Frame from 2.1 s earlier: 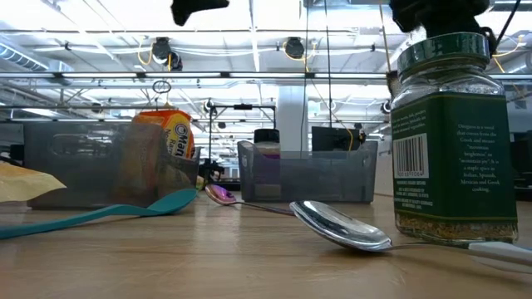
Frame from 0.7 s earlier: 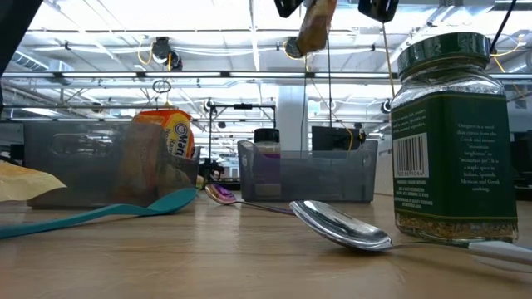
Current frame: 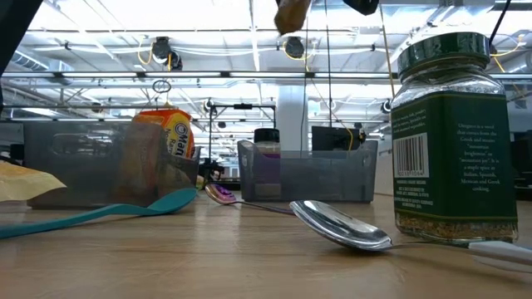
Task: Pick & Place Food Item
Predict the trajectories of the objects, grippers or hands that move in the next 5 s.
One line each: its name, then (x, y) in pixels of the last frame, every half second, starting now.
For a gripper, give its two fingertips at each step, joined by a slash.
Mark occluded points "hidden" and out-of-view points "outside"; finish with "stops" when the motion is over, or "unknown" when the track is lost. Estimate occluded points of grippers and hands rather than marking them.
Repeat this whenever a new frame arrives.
brown snack packet: (293, 7) (293, 7) (284, 8) (286, 9) (288, 9) (289, 9) (271, 16) (253, 24) (255, 55) (260, 80) (273, 90)
robot's left gripper: outside outside outside outside outside outside outside outside (268, 16)/(268, 16) (267, 46)/(267, 46) (275, 54)/(275, 54)
robot's right gripper: outside outside outside outside outside outside outside (313, 8)/(319, 29) (320, 47)/(329, 63) (344, 58)/(352, 73) (342, 60)/(349, 77)

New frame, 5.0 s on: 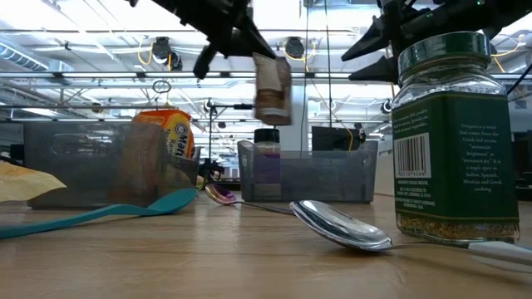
brown snack packet: (273, 90) (286, 123) (286, 130) (281, 131) (266, 147) (271, 155) stops
robot's left gripper: (275, 54)/(275, 54) (289, 85)/(289, 85) (285, 94)/(285, 94) (286, 98)/(286, 98) (276, 111)/(276, 111) (279, 121)/(279, 121) (277, 122)/(280, 120) (278, 123)/(282, 121) (279, 129)/(290, 121) (273, 95)/(283, 85) (263, 18)/(269, 3)

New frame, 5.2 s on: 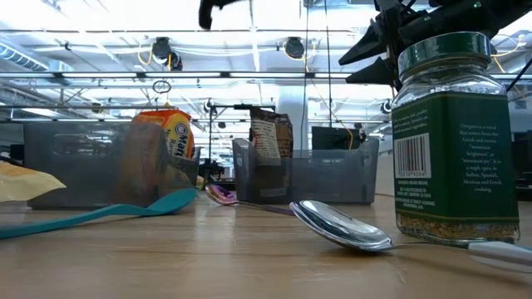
robot's left gripper: outside outside outside outside outside outside (263, 95)/(279, 47) (284, 175)/(306, 128) (293, 219)/(317, 174) (316, 182)/(337, 129) (283, 169)/(300, 124)
robot's right gripper: (340, 64)/(346, 80) (334, 47)/(339, 64) (332, 8)/(331, 31) outside/(329, 18) outside/(324, 9) outside/(333, 25) (361, 12)/(357, 41) (371, 19)/(368, 49) (371, 20)/(368, 50) (370, 23)/(367, 52) (371, 25)/(368, 53)

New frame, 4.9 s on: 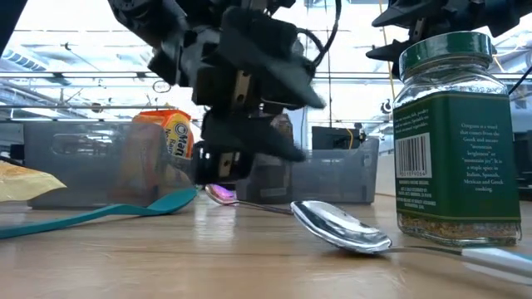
robot's left gripper: (297, 158)/(314, 110) (270, 185)/(285, 142) (285, 210)/(302, 171) (293, 211)/(310, 167) (287, 212)/(303, 166) (284, 232)/(302, 188) (274, 247)/(293, 208) (256, 259)/(276, 223) (261, 274)/(285, 239) (242, 290)/(262, 267) (277, 263)/(278, 262)
robot's right gripper: (371, 24)/(367, 53) (370, 27)/(367, 55) (367, 32)/(365, 59) (367, 34)/(365, 60) (366, 34)/(364, 61) (365, 40)/(364, 65) (366, 41)/(364, 65) (368, 48)/(366, 72) (366, 54)/(365, 79) stops

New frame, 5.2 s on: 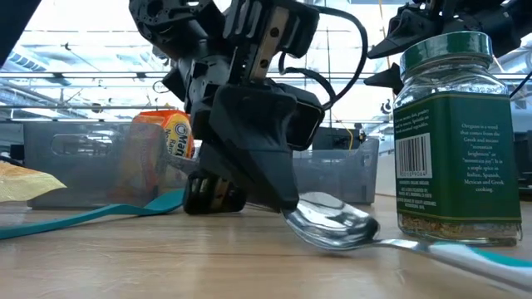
metal spoon with white and teal handle: (406, 244) (373, 193) (255, 114) (235, 80) (269, 63) (292, 58) (295, 60) (296, 59) (309, 54) (333, 55) (344, 48)
teal plastic spoon: (97, 213) (106, 220) stops
robot's left gripper: (271, 244)/(271, 244) (235, 156)/(235, 155) (197, 78)/(197, 78) (194, 47)/(194, 47) (239, 38)/(239, 38) (261, 36)/(261, 36) (267, 33)/(267, 33) (273, 33)/(275, 31) (287, 28)/(292, 18) outside outside
robot's right gripper: (366, 55)/(365, 80) (366, 55)/(365, 80) (360, 37)/(358, 63) (330, 3)/(328, 32) (291, 38)/(295, 62) (287, 42)/(291, 62) (290, 56)/(290, 58) (290, 53)/(290, 54) (303, 44)/(303, 45) (331, 51)/(331, 51) (348, 41)/(348, 41)

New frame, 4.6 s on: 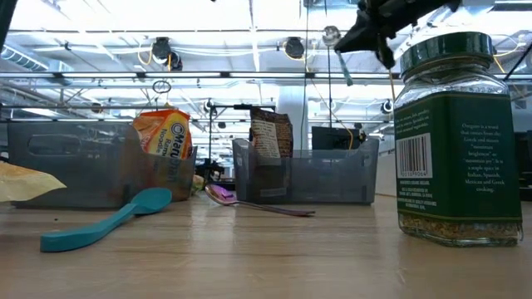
metal spoon with white and teal handle: (338, 56) (346, 46) (357, 56) (381, 78) hidden hidden hidden hidden hidden hidden hidden
robot's right gripper: (336, 51)/(336, 51) (349, 39)/(349, 39) (352, 61)/(352, 61) (385, 78)/(385, 78) (405, 113)/(405, 113) (412, 139)/(412, 139) (410, 156)/(410, 156) (410, 167)/(410, 167) (410, 171)/(410, 171) (406, 169)/(409, 171) (399, 163)/(406, 167)

